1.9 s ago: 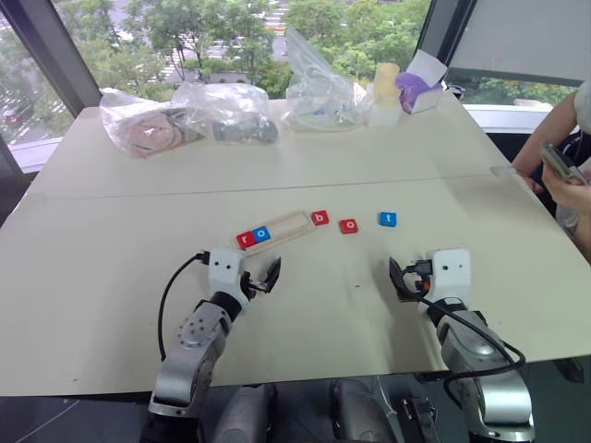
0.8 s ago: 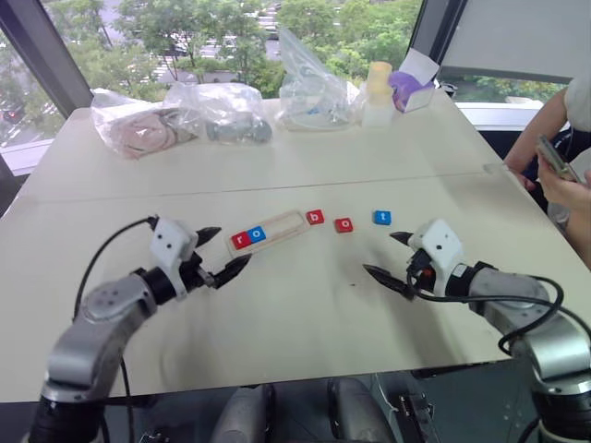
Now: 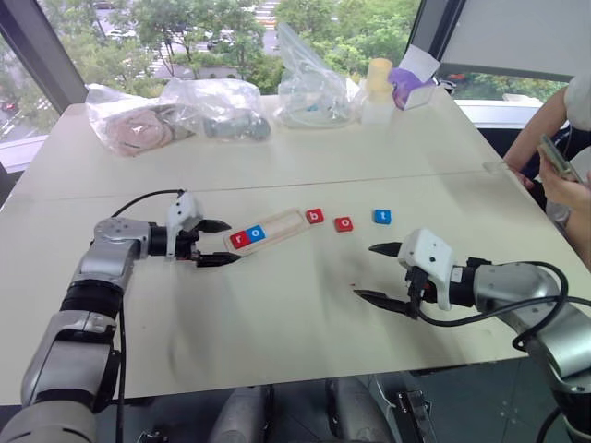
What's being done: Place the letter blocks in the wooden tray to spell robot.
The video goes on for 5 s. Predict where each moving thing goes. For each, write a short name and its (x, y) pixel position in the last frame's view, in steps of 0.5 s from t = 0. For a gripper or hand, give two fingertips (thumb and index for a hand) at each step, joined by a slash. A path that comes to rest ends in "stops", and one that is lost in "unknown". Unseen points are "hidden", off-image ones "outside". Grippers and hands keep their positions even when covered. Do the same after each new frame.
wooden tray: (267, 232) (270, 232) (272, 231) (272, 242) (288, 271) (301, 288) (298, 290) (295, 292) stops
red letter r block: (240, 239) (243, 238) (246, 237) (245, 247) (257, 272) (267, 288) (264, 289) (261, 291) stops
blue letter o block: (255, 234) (259, 232) (261, 232) (261, 242) (275, 269) (285, 286) (282, 287) (280, 289) stops
smartphone: (560, 159) (565, 162) (568, 163) (565, 161) (573, 164) (575, 165) (567, 161) (560, 158) stops
left gripper: (232, 227)/(241, 258) (235, 229)/(246, 259) (239, 227)/(249, 258) (239, 238)/(247, 267) (252, 261)/(256, 294) (262, 274)/(262, 311) (254, 276)/(254, 315) (246, 279)/(246, 319) (221, 274)/(229, 314) (222, 241)/(239, 279) (226, 221)/(246, 259)
right gripper: (368, 248)/(353, 291) (372, 247)/(355, 289) (373, 246)/(355, 287) (372, 244)/(354, 286) (373, 244)/(355, 286) (372, 242)/(354, 285) (365, 237)/(348, 280) (359, 232)/(343, 275) (328, 202)/(305, 231) (322, 205)/(294, 217) (321, 208)/(295, 217)
hand on the left: (532, 184)/(527, 189) (536, 187)/(531, 192) (539, 189)/(535, 195) (537, 188)/(532, 193) (543, 191)/(539, 197) (545, 192)/(541, 198) (538, 188)/(533, 193) (530, 185)/(525, 189) stops
hand on the right: (587, 173)/(539, 148) (588, 179)/(545, 150) (589, 182)/(549, 151) (583, 175)/(547, 150) (586, 180)/(555, 153) (589, 183)/(557, 154) (587, 178)/(548, 150) (585, 173)/(539, 147) stops

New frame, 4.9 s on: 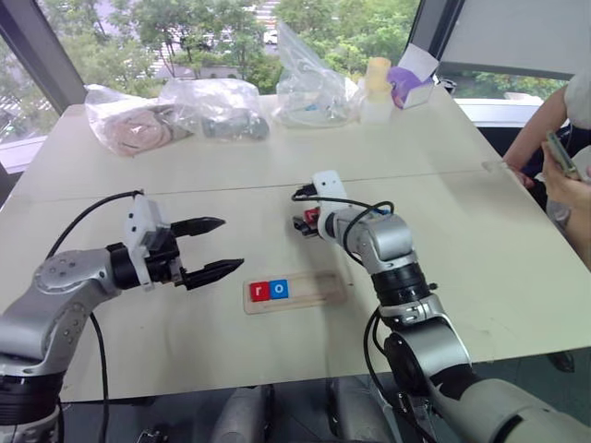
red letter b block: (313, 216) (314, 210) (330, 207) (373, 254) (390, 275) (388, 276) (388, 276) (387, 276) (352, 276) (304, 279) (304, 282)
left gripper: (225, 221)/(245, 260) (229, 219)/(250, 256) (234, 217)/(256, 252) (242, 222)/(259, 262) (247, 232)/(258, 276) (247, 246)/(252, 293) (244, 253)/(248, 303) (242, 255)/(247, 305) (242, 256)/(246, 306) (242, 261)/(244, 313) (241, 264)/(244, 316)
right gripper: (321, 209)/(294, 218) (320, 205)/(301, 216) (335, 202)/(320, 213) (379, 248)/(365, 258) (401, 260)/(380, 279) (396, 255)/(385, 291) (385, 257)/(389, 299) (379, 262)/(385, 295) (348, 266)/(350, 287) (301, 269)/(302, 290) (302, 272)/(303, 292)
hand on the right: (588, 171)/(543, 144) (585, 170)/(540, 143) (583, 170)/(540, 143) (588, 178)/(546, 146) stops

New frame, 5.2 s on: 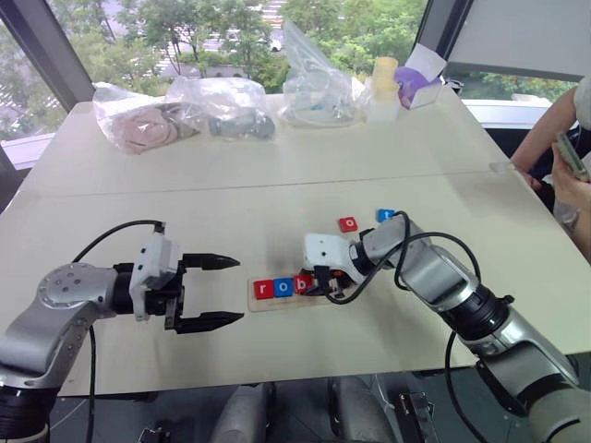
red letter o block: (348, 224) (348, 224) (347, 224) (346, 224) (344, 224) (360, 236) (380, 269) (382, 271) (368, 273) (351, 275) (326, 284)
smartphone: (573, 157) (573, 157) (573, 157) (573, 156) (574, 155) (581, 159) (560, 163) (571, 157) stops
left gripper: (241, 263)/(245, 315) (239, 261)/(245, 312) (240, 259)/(247, 309) (250, 257)/(257, 306) (249, 256)/(257, 305) (259, 257)/(266, 306) (268, 252)/(275, 303) (267, 248)/(274, 298) (263, 248)/(272, 298) (260, 248)/(271, 299) (260, 253)/(271, 303)
right gripper: (301, 273)/(302, 293) (297, 268)/(299, 305) (323, 208)/(309, 243) (356, 213)/(330, 225) (350, 216)/(323, 229) (366, 230)/(348, 240) (386, 263)/(368, 269) (391, 251)/(375, 286) (371, 255)/(368, 287) (350, 263)/(351, 287) (324, 272)/(327, 295)
hand on the right: (589, 180)/(552, 144) (589, 180)/(552, 144) (589, 180)/(552, 144) (589, 179)/(554, 142) (589, 180)/(559, 148) (589, 185)/(567, 163) (586, 176)/(541, 174) (589, 179)/(550, 142) (582, 175)/(547, 142) (574, 171)/(546, 143) (574, 172)/(548, 145)

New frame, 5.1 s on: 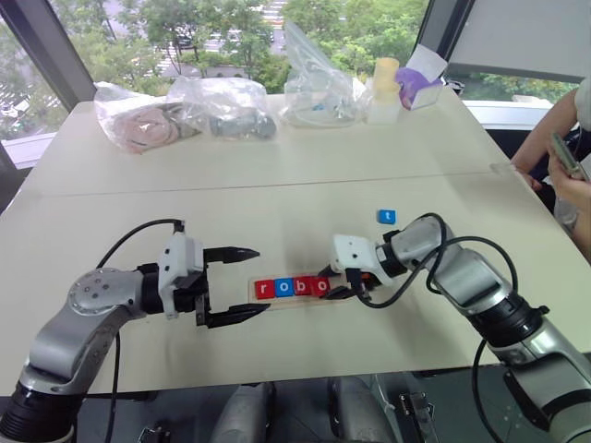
right gripper: (319, 273)/(321, 297) (318, 273)/(320, 297) (314, 264)/(319, 305) (307, 266)/(310, 303) (309, 276)/(308, 284) (309, 272)/(311, 312) (312, 275)/(310, 310) (315, 274)/(313, 297) (321, 265)/(318, 288) (346, 236)/(334, 261) (370, 206)/(350, 233)
hand on the right: (574, 173)/(549, 145) (585, 178)/(550, 144) (579, 160)/(552, 140) (574, 171)/(549, 142) (575, 171)/(550, 142) (584, 169)/(550, 142) (577, 174)/(551, 142) (579, 173)/(551, 143) (582, 170)/(550, 143) (581, 172)/(551, 144) (579, 175)/(551, 145)

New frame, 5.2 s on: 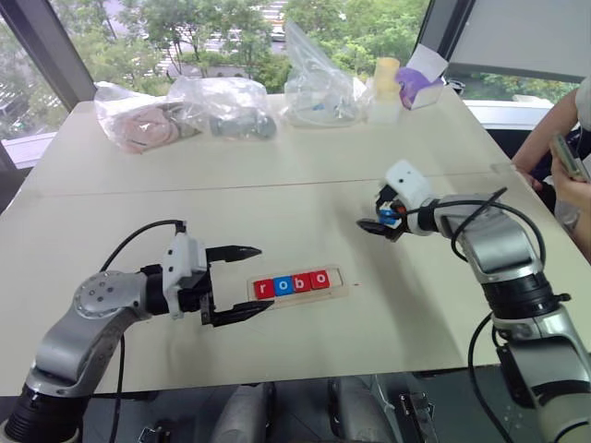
blue letter t block: (387, 217) (383, 216) (381, 225) (382, 262) (380, 273) (381, 273) (369, 269) (344, 270) (335, 275) stops
right gripper: (380, 195)/(356, 222) (391, 205)/(368, 218) (390, 220)/(373, 230) (389, 250)/(362, 268) (388, 256)/(373, 288) (382, 258)/(383, 293) (363, 258)/(368, 284) (340, 260)/(344, 281) (330, 266)/(334, 286) (325, 265)/(328, 288) (329, 253)/(335, 288)

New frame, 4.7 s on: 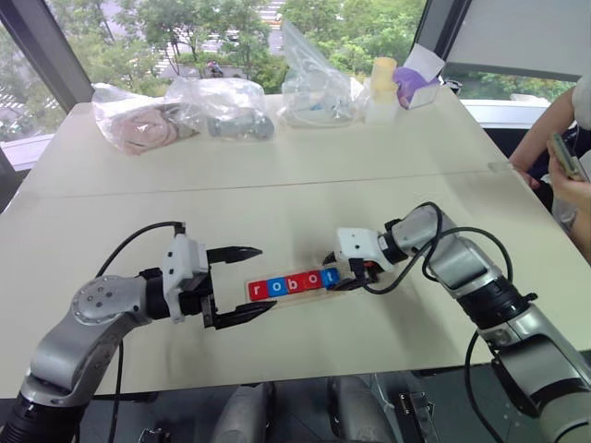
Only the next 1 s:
right gripper: (323, 263)/(328, 289) (333, 246)/(340, 287) (336, 243)/(341, 281)

